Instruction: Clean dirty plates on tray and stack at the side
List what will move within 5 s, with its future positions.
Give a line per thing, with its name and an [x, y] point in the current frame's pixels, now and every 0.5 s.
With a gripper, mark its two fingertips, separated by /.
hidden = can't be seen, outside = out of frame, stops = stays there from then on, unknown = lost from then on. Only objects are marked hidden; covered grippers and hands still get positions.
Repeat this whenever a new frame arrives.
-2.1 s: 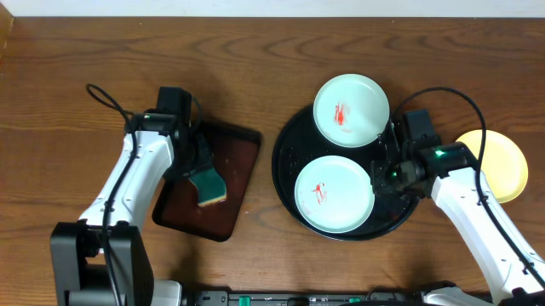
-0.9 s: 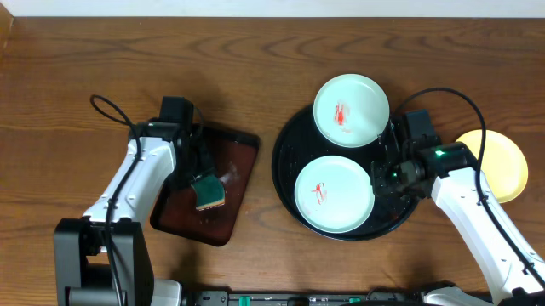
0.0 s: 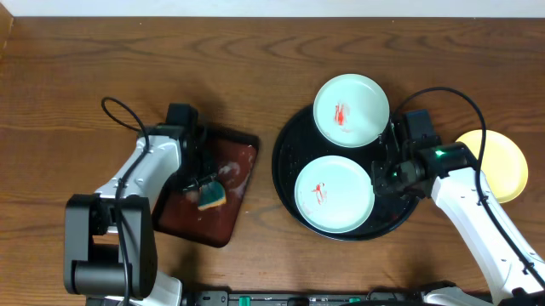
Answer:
green and yellow sponge: [210, 190] [204, 177] [223, 176] [278, 162] [326, 190] [338, 199] [315, 193] [319, 187] [341, 187] [339, 191] [314, 188]
pale green plate: [334, 194] [334, 194] [333, 195] [336, 191] [336, 190] [336, 190] [332, 187] [332, 185] [340, 184] [337, 184] [329, 183]
pale green plate: [351, 110] [351, 110] [351, 110] [347, 110] [346, 109] [347, 109] [352, 109] [358, 108] [363, 106] [362, 107] [363, 110]
round black tray: [347, 171] [347, 171] [347, 171] [349, 170] [349, 169] [349, 169] [348, 167] [350, 166] [356, 163] [354, 164] [349, 165]
robot's left gripper: [205, 174]/[207, 173] [200, 156]/[202, 155] [224, 158]/[226, 157] [279, 148]/[282, 148] [333, 178]/[335, 177] [340, 188]/[342, 187] [304, 179]/[307, 179] [322, 173]/[324, 172] [348, 174]/[350, 174] [335, 182]/[338, 182] [307, 175]/[309, 175]
robot's right gripper: [376, 182]/[385, 183] [369, 193]/[380, 193] [369, 196]/[369, 196] [374, 191]/[374, 191] [373, 189]/[373, 189] [373, 190]/[373, 190] [367, 192]/[367, 192] [368, 191]/[368, 191] [377, 188]/[377, 188] [372, 189]/[372, 189] [364, 193]/[364, 193]

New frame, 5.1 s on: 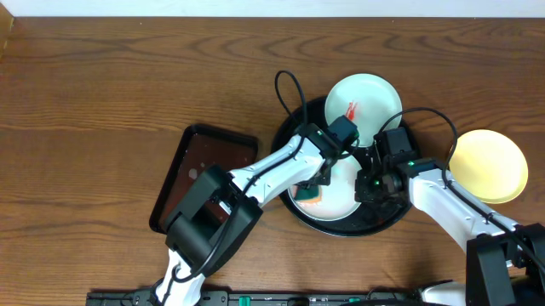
green and yellow sponge: [309, 187] [292, 174] [274, 162] [241, 160] [220, 182] [221, 190] stops
pale green plate: [327, 183] [327, 184] [329, 187] [331, 190] [341, 181] [356, 160] [363, 150] [367, 147] stops
pale green plate: [364, 110] [362, 111] [358, 111] [353, 110] [346, 109] [341, 108] stops
robot's left gripper: [303, 172]/[305, 173] [291, 164]/[293, 164] [284, 160]/[286, 160] [230, 139]/[232, 139] [216, 169]/[218, 168] stops
robot's right gripper: [363, 193]/[363, 193] [360, 192]/[360, 192] [363, 191]/[363, 191] [368, 186]/[368, 186] [382, 176]/[382, 176] [396, 151]/[396, 151] [392, 144]/[392, 144] [386, 137]/[386, 137] stops

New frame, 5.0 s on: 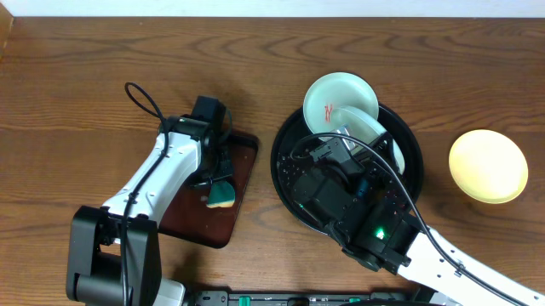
pale green plate: [367, 144] [367, 144] [371, 145] [407, 148] [475, 151] [496, 165] [490, 164] stops
pale green plate: [341, 109] [341, 109] [341, 109] [341, 109] [341, 109] [341, 109] [341, 109] [340, 109] [340, 117] [349, 147] [343, 181]
robot's right gripper: [387, 136]/[387, 136] [387, 136]/[387, 136] [387, 141]/[387, 141] [442, 153]/[442, 153] [519, 185]/[519, 185] [522, 180]/[532, 197] [426, 125]/[445, 131] [370, 106]/[389, 108] [374, 117]/[374, 117] [391, 161]/[391, 161] [369, 178]/[382, 180]

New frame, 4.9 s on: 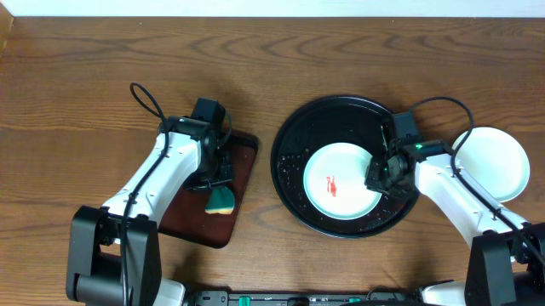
green and yellow sponge: [220, 196] [235, 183] [252, 177] [215, 180] [217, 182] [250, 168] [304, 165] [341, 183] [342, 187] [330, 184] [319, 182]
pale green plate: [343, 181] [342, 181] [341, 180] [341, 180] [341, 180] [341, 180] [341, 180] [340, 180] [338, 179] [335, 177] [332, 176]
robot's left gripper: [219, 176]/[221, 176] [225, 166]/[227, 165] [249, 159]/[252, 158] [213, 162]/[215, 161] [215, 167]/[218, 167] [225, 144]/[227, 144] [313, 156]/[315, 156] [344, 175]/[346, 175] [342, 177]/[344, 177] [311, 173]/[313, 173] [298, 170]/[300, 170]
robot's right gripper: [371, 182]/[383, 186] [376, 170]/[383, 170] [376, 176]/[376, 176] [376, 176]/[376, 176] [376, 176]/[376, 176] [376, 176]/[376, 176] [376, 176]/[376, 176] [376, 176]/[376, 176] [375, 176]/[375, 176] [368, 179]/[368, 179] [365, 179]/[365, 179]

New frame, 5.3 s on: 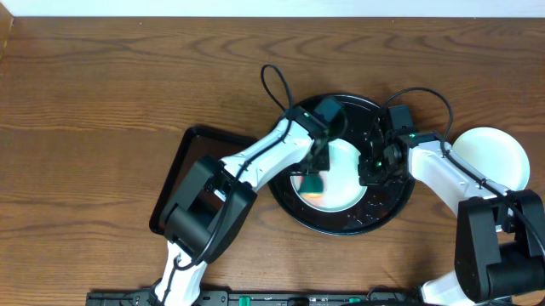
green and yellow sponge: [312, 180] [335, 183] [328, 186] [311, 183] [267, 167] [226, 168] [194, 185] stops
pale green plate: [330, 175] [334, 176] [334, 176] [333, 175] [333, 175] [335, 170] [340, 161] [343, 158] [346, 157] [352, 156] [354, 156]
robot's left gripper: [314, 166]/[316, 166] [342, 170]/[345, 170] [326, 175]/[328, 175] [302, 172]/[305, 172] [281, 162]/[283, 162] [188, 135]/[190, 134] [189, 167]/[191, 167] stops
robot's right gripper: [366, 178]/[366, 178] [371, 175]/[371, 175] [371, 176]/[371, 176] [369, 176]/[369, 176] [369, 176]/[369, 176] [372, 175]/[372, 175] [377, 147]/[377, 147] [371, 143]/[371, 143] [367, 144]/[367, 144] [370, 143]/[370, 143] [372, 143]/[372, 143]

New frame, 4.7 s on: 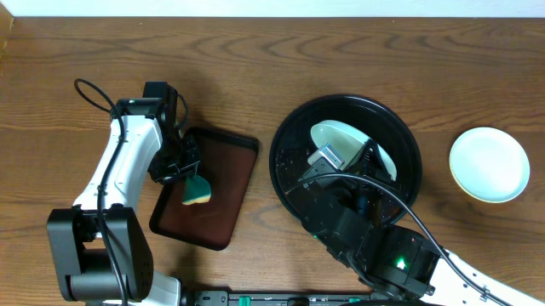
pale green plate: [353, 156] [354, 156] [358, 155] [359, 155] [358, 152] [356, 150] [354, 148] [387, 144] [472, 134] [489, 162] [489, 164]
robot's right gripper: [371, 143]/[371, 143] [372, 143]/[372, 143] [375, 143]/[375, 143] [377, 142]/[377, 142] [373, 138]/[373, 138] [372, 136]/[372, 136] [373, 139]/[373, 139] [406, 152]/[406, 152] [517, 165]/[517, 165] [521, 185]/[525, 192] [455, 130]/[470, 139]

